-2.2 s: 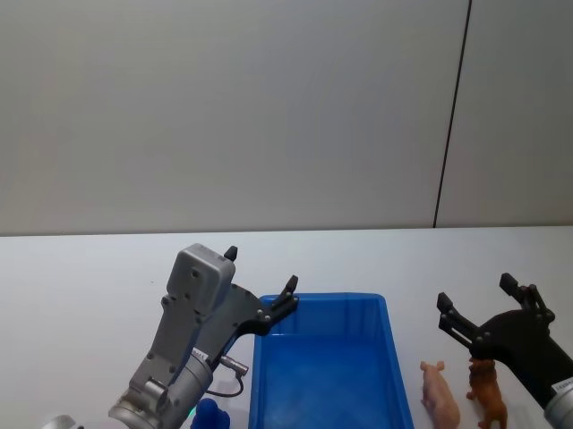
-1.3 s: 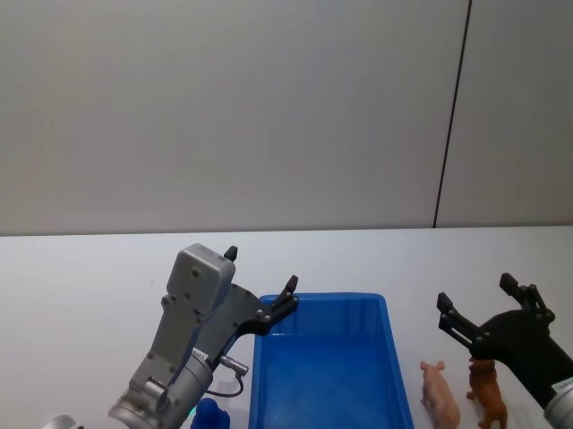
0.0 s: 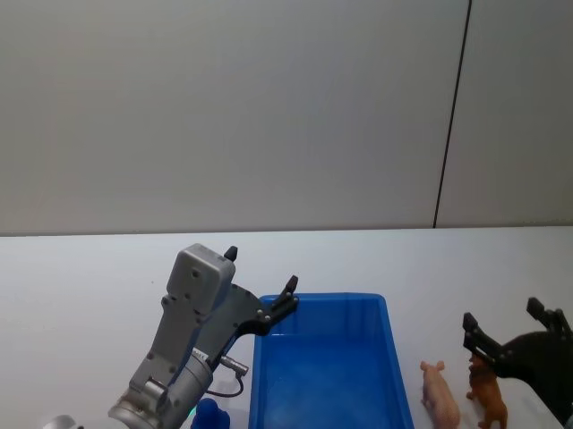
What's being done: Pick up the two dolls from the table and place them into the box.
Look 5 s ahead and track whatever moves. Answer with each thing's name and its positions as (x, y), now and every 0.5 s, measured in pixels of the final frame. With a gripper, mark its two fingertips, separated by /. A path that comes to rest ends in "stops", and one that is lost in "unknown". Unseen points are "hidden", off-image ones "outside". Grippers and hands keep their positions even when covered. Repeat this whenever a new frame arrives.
brown toy lion: (487, 391) (487, 391) (487, 391) (487, 391) (485, 387) (469, 368) (436, 338) (370, 351) (329, 390) (323, 398) (323, 398)
robot's right gripper: (467, 320)/(528, 305) (479, 354)/(540, 341) (479, 388)/(538, 377) (474, 405)/(525, 395) (478, 408)/(504, 402) (475, 389)/(493, 385) (438, 356)/(455, 349) (374, 351)/(391, 342) (340, 358)/(380, 336) (365, 349)/(419, 324) (414, 355)/(473, 336)

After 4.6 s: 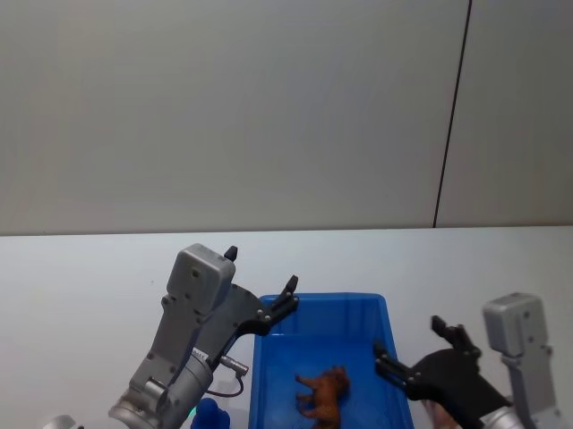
brown toy lion: (323, 398) (323, 398) (323, 398) (323, 398) (323, 398) (323, 398) (323, 398) (323, 398) (317, 398) (312, 397) (312, 397)
pink toy pig: (440, 398) (440, 398) (440, 398) (440, 398) (440, 397) (441, 395) (447, 366) (415, 338) (383, 351) (358, 386) (350, 400)
robot's right gripper: (377, 347)/(432, 324) (421, 361)/(481, 343) (429, 391)/(488, 374) (421, 413)/(477, 394) (418, 419)/(462, 404) (431, 415)/(451, 407) (436, 388)/(457, 380) (410, 356)/(431, 347) (371, 348)/(398, 335) (362, 344)/(411, 322) (398, 331)/(454, 313)

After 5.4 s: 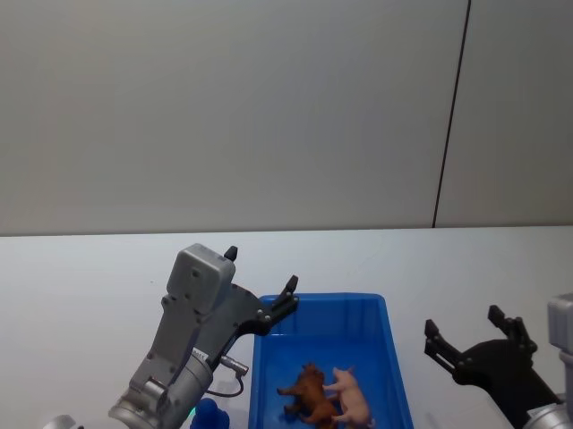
blue rounded toy: (210, 418) (210, 418) (210, 418) (210, 418) (210, 418) (210, 418) (211, 419) (211, 419) (212, 414) (216, 389) (241, 333)
robot's left gripper: (233, 249)/(290, 277) (230, 253)/(287, 281) (204, 274)/(261, 300) (186, 307)/(242, 334) (180, 339)/(233, 365) (174, 358)/(226, 383) (176, 370)/(227, 395) (195, 386)/(225, 402) (206, 395)/(221, 403) (210, 361)/(221, 367) (237, 308)/(245, 312)
robot's right gripper: (429, 328)/(489, 313) (443, 327)/(505, 314) (447, 327)/(509, 314) stops

